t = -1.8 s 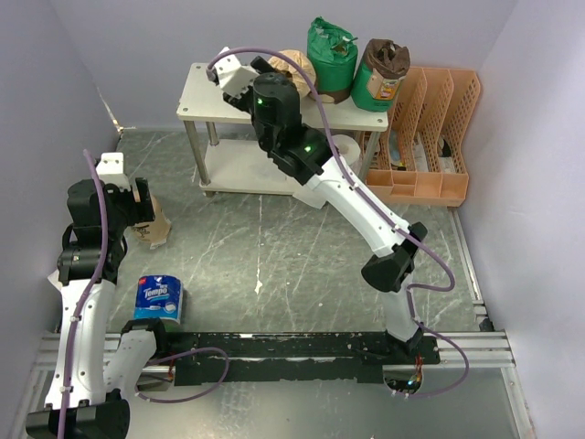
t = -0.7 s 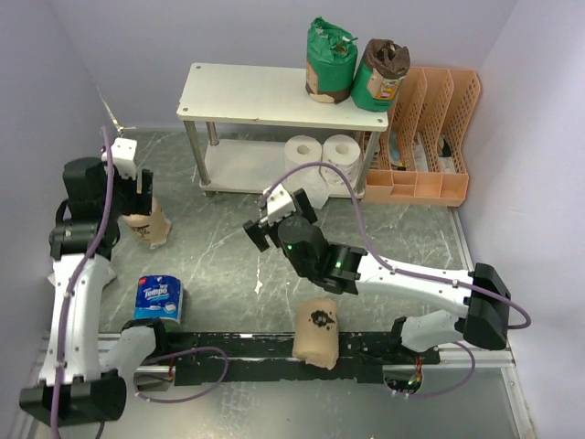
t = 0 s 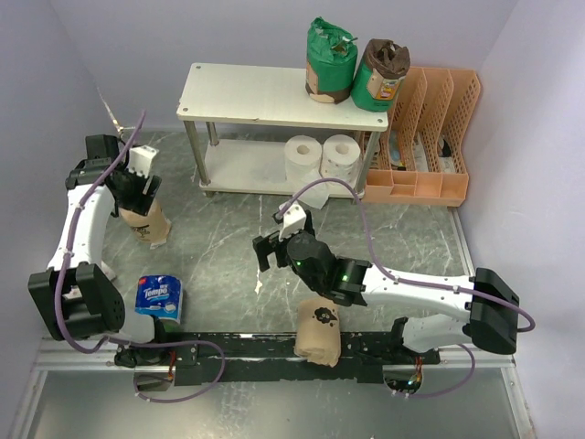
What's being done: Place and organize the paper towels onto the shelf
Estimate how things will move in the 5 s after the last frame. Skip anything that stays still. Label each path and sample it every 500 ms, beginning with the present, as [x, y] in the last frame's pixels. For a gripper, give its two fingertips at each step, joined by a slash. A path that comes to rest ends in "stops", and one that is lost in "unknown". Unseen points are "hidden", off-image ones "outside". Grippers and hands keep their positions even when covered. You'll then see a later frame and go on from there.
brown paper-wrapped roll: [148, 220] [148, 220] [149, 221] [151, 219] [148, 183] [152, 151] [165, 120] [179, 77] [210, 70] [214, 65] [214, 65]
robot's left gripper: [124, 199]/[149, 209] [136, 199]/[157, 211] [150, 205]/[160, 212] [157, 212]/[157, 212] [146, 161]/[146, 161] [145, 127]/[145, 127] [149, 88]/[149, 88] [159, 45]/[159, 45] [217, 50]/[217, 50] [220, 39]/[240, 69] [86, 121]/[132, 129]
robot's right gripper: [254, 244]/[286, 227] [252, 243]/[284, 227] [253, 243]/[285, 227] [254, 242]/[286, 227] [276, 223]/[310, 214] [281, 226]/[316, 217] [287, 223]/[321, 216] [296, 218]/[331, 212] [316, 211]/[352, 208] [321, 213]/[358, 212] [315, 217]/[351, 215]

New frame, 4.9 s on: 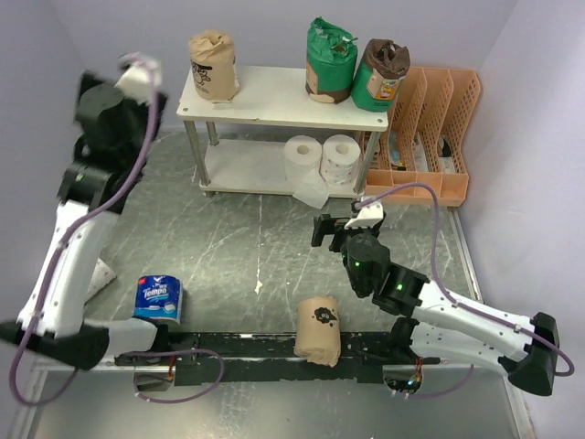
white paper roll: [81, 276] hidden hidden hidden [81, 276] hidden hidden [141, 190] [208, 200] [218, 183] [235, 168]
robot's left gripper: [100, 95]/[145, 108] [102, 211]/[128, 216] [81, 260]/[100, 263] [79, 252]/[101, 255] [85, 253]/[105, 256] [84, 258]/[99, 260] [91, 254]/[91, 254] [125, 177]/[125, 177] [195, 186]/[195, 186] [201, 180]/[201, 180] [225, 164]/[225, 164]
robot's right gripper: [316, 216]/[353, 215] [300, 218]/[335, 215] [289, 216]/[324, 210] [283, 219]/[318, 211] [283, 219]/[317, 211] [282, 217]/[316, 210] [282, 217]/[316, 209] [284, 215]/[319, 208] [297, 211]/[332, 208] [307, 213]/[342, 213] [307, 213]/[341, 215]

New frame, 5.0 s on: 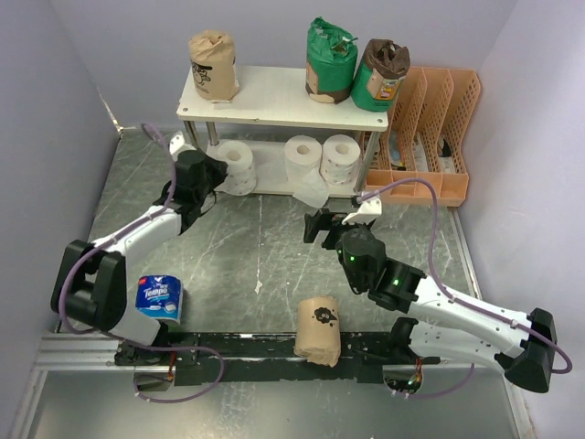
white paper roll: [235, 167] [258, 158] [268, 160] stops
blue Tempo-wrapped roll: [159, 298] [159, 298] [159, 298] [159, 298] [159, 298] [159, 298] [158, 302] [154, 297] [179, 239] [199, 195] [219, 166]
robot's left gripper: [225, 164]/[225, 164] [250, 153]/[250, 152] [253, 158]/[269, 149] [231, 158]/[261, 161] [182, 220]/[195, 243] [161, 262]/[170, 280] [160, 276]/[166, 291] [162, 288]/[162, 288] [171, 204]/[171, 204] [201, 181]/[201, 182] [230, 161]/[230, 161]
robot's right gripper: [307, 213]/[341, 215] [317, 211]/[350, 214] [320, 211]/[354, 215] [313, 212]/[347, 213] [295, 216]/[328, 214] [298, 218]/[330, 215] [294, 221]/[326, 217] [292, 223]/[324, 218] [294, 221]/[326, 217] [298, 219]/[331, 216] [302, 214]/[335, 213]

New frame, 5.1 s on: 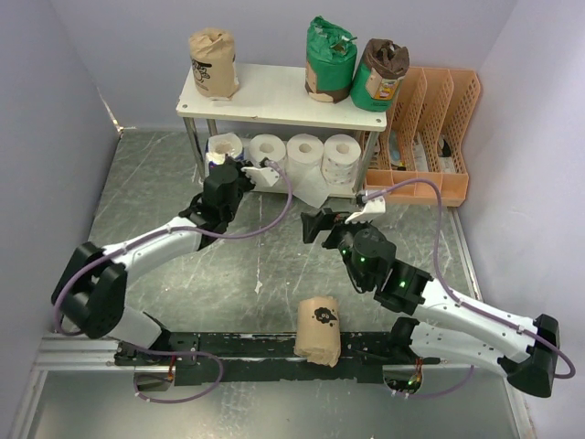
brown paper-wrapped roll: [318, 331] [318, 331] [318, 331] [318, 331] [318, 331] [318, 331] [319, 332] [320, 324] [307, 271] [278, 166] [252, 88]
robot's left gripper: [232, 159]/[233, 159] [237, 156]/[237, 156] [221, 124]/[244, 144] [265, 192]/[272, 220] [299, 258]/[294, 276] [313, 293]/[306, 312] [315, 298]/[310, 316] [316, 317]/[316, 318] [304, 272]/[304, 272] [276, 162]/[276, 162] [256, 106]/[256, 107]
robot's right gripper: [304, 212]/[337, 211] [309, 211]/[343, 211] [310, 211]/[345, 211] [380, 190]/[406, 213] [411, 214]/[431, 240] [414, 215]/[435, 241] [420, 219]/[439, 244] [425, 224]/[443, 250] [427, 225]/[445, 250] [421, 223]/[440, 248] [414, 226]/[433, 250]

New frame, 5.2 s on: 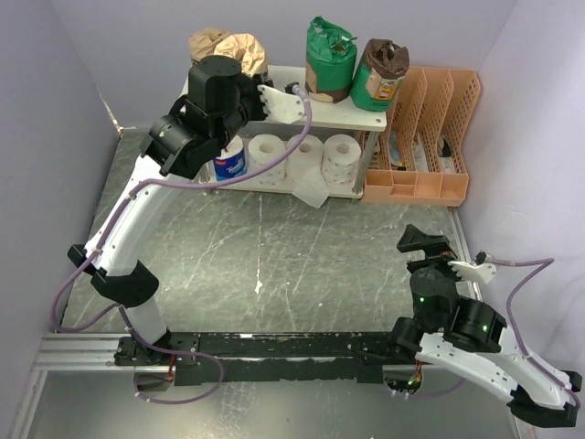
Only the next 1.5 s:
brown paper-wrapped roll: [242, 67] [261, 69] stops
robot's left gripper: [248, 77]/[249, 77] [268, 75]/[268, 75] [265, 44]/[273, 74] outside/[253, 9]
robot's right gripper: [411, 225]/[430, 249] [390, 224]/[415, 248] [377, 229]/[404, 254] [372, 228]/[399, 252]

